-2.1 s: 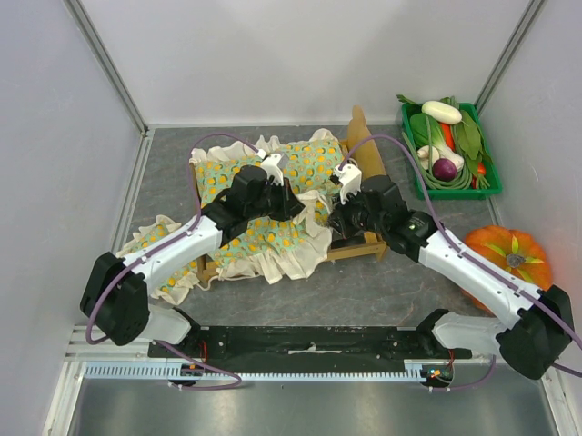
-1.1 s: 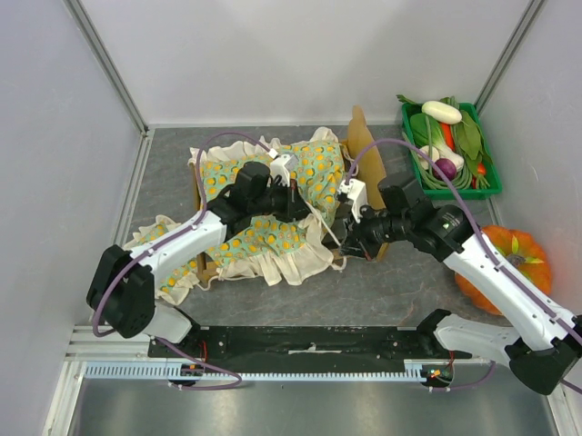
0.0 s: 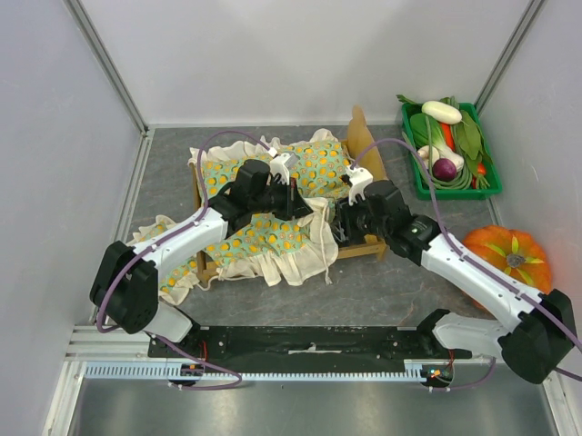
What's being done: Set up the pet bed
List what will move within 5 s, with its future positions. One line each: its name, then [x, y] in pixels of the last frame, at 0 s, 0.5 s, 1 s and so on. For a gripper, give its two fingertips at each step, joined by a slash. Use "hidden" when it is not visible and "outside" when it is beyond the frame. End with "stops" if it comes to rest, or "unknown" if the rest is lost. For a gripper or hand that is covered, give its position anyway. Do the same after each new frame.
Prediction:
wooden pet bed frame: [291, 204] [291, 204] [291, 204] [292, 204] [293, 203] [295, 203] [292, 201] [285, 191] [278, 178] stops
large ruffled fruit-print mattress: [269, 205] [269, 205] [270, 205] [275, 206] [279, 206] [284, 206] [282, 204] [276, 194] [268, 180] stops
robot's left gripper: [312, 212]/[312, 212] [312, 212]/[312, 212] [318, 211]/[324, 214] [322, 219]/[329, 223] [343, 234]/[348, 238] [354, 238]/[360, 241] [352, 226]/[358, 232] [321, 264]/[327, 267] [308, 250]/[318, 253] [296, 260]/[311, 263] [309, 255]/[313, 255]
robot's right gripper: [329, 228]/[339, 223] [319, 220]/[320, 220] [345, 208]/[345, 208] [359, 224]/[362, 222] [361, 224]/[380, 217] [391, 201]/[417, 200] [387, 207]/[405, 206] [374, 190]/[375, 190] [363, 190]/[387, 188] [366, 228]/[388, 226] [348, 251]/[366, 249]

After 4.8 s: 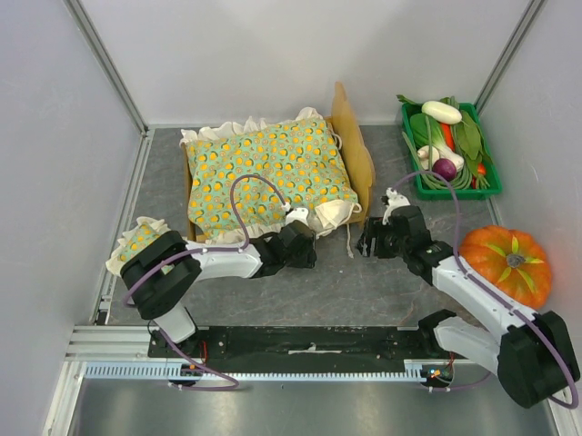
robot's left gripper: [302, 255]/[315, 257] [312, 260]/[312, 260] [330, 264]/[330, 264] [346, 264]/[352, 265] [343, 264]/[357, 266] [354, 266]/[367, 265] [363, 267]/[365, 266] [350, 269]/[350, 269] stops
robot's right gripper: [356, 246]/[375, 245] [349, 251]/[358, 250] [361, 259]/[361, 259] [372, 277]/[372, 277] [366, 269]/[366, 269] [363, 274]/[363, 274] [361, 273]/[361, 273] [361, 255]/[371, 255] [347, 232]/[354, 233] [343, 220]/[350, 221] [344, 220]/[344, 220]

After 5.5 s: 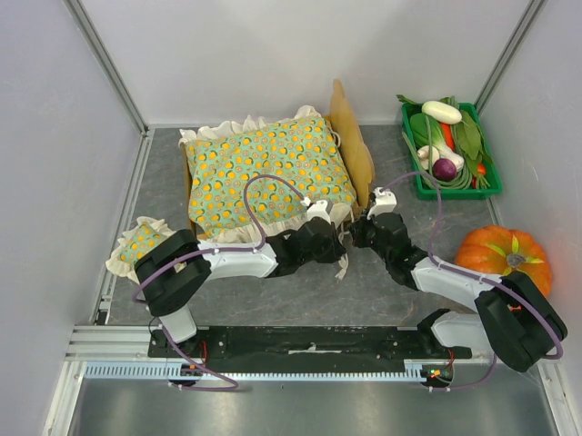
robot's left gripper: [345, 250]/[345, 250] [343, 226]/[343, 226] [346, 216]/[346, 216] [349, 215]/[349, 215] [348, 215]/[348, 215] [351, 216]/[351, 216] [357, 223]/[357, 223] stops
robot's right gripper: [350, 225]/[350, 225] [352, 228]/[352, 228] [349, 227]/[349, 227] [347, 228]/[347, 228] [349, 227]/[349, 227] [348, 228]/[348, 228] [350, 233]/[355, 233] [364, 226]/[371, 226] [354, 234]/[360, 234] [352, 233]/[355, 233] [351, 233]/[354, 233]

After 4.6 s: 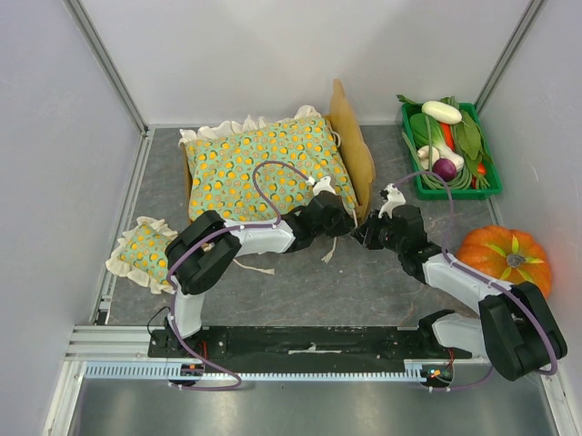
robot's left gripper: [356, 224]/[356, 224] [356, 224]/[356, 224] [356, 223]/[356, 223] [355, 224]/[356, 224] [342, 225]/[352, 223] [331, 242]/[344, 245] [317, 251]/[330, 256] [321, 255]/[321, 255] [297, 242]/[297, 242] [276, 259]/[276, 259] [274, 257]/[274, 258]
robot's right gripper: [352, 233]/[354, 233] [350, 234]/[355, 233] [352, 235]/[353, 235] [356, 236]/[356, 236] [364, 241]/[364, 241] [363, 239]/[363, 239] [362, 239]/[362, 239] [365, 230]/[365, 230] [391, 205]/[391, 205] [393, 204]/[393, 204] [391, 202]/[396, 204]

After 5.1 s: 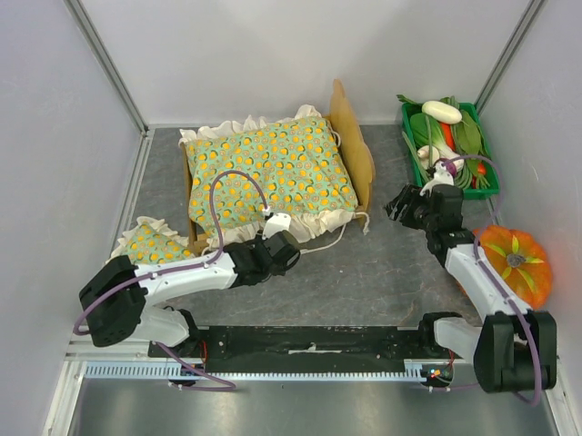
wooden pet bed frame: [278, 176] [278, 176] [278, 176] [278, 175] [286, 167] [297, 171] [292, 200] [300, 193] [305, 191] stops
large ruffled fruit-print mattress: [267, 178] [267, 178] [267, 178] [267, 177] [274, 173] [282, 177] [278, 211] [291, 202] [300, 201] [307, 202] [307, 207]
robot's left gripper: [269, 257]/[281, 260] [229, 215]/[260, 212] [203, 199]/[233, 191] [195, 204]/[225, 197] [194, 206]/[225, 198] [192, 205]/[223, 198] [191, 201]/[222, 194] [194, 208]/[223, 200] [227, 226]/[247, 216] [239, 242]/[251, 236] [271, 269]/[284, 267]
robot's right gripper: [386, 206]/[402, 211] [343, 224]/[363, 228] [294, 225]/[316, 238] [292, 214]/[306, 230] [318, 202]/[327, 213] [335, 203]/[349, 210] [344, 222]/[360, 220] [362, 199]/[374, 194] [364, 197]/[376, 191] [364, 187]/[372, 183] [344, 162]/[348, 160]

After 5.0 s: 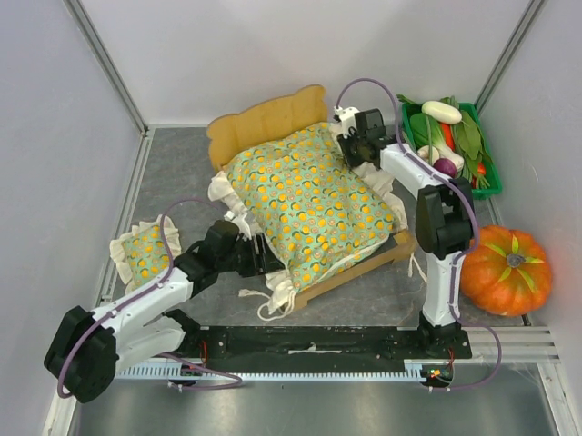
wooden pet bed frame: [306, 193] [299, 195] [299, 195] [299, 195] [299, 195] [298, 195] [293, 194] [283, 196] [290, 196] stops
large ruffled fruit-print mattress: [307, 207] [301, 208] [301, 208] [301, 208] [301, 208] [301, 207] [299, 205] [295, 203] [302, 198] stops
robot's left gripper: [270, 269]/[284, 266] [257, 258]/[280, 253] [227, 253]/[254, 247] [212, 230]/[243, 224] [208, 228]/[238, 222] [209, 229]/[239, 223] [209, 229]/[240, 223] [212, 227]/[242, 224] [223, 221]/[253, 224] [228, 217]/[257, 225] [226, 210]/[256, 218]
robot's right gripper: [344, 162]/[349, 160] [328, 164]/[347, 153] [383, 148]/[415, 150] [353, 232]/[380, 246] [352, 261]/[373, 276] [351, 266]/[366, 277] [365, 254]/[365, 254] [378, 223]/[378, 223] [380, 192]/[380, 192] [378, 184]/[388, 180] [390, 163]/[422, 157]

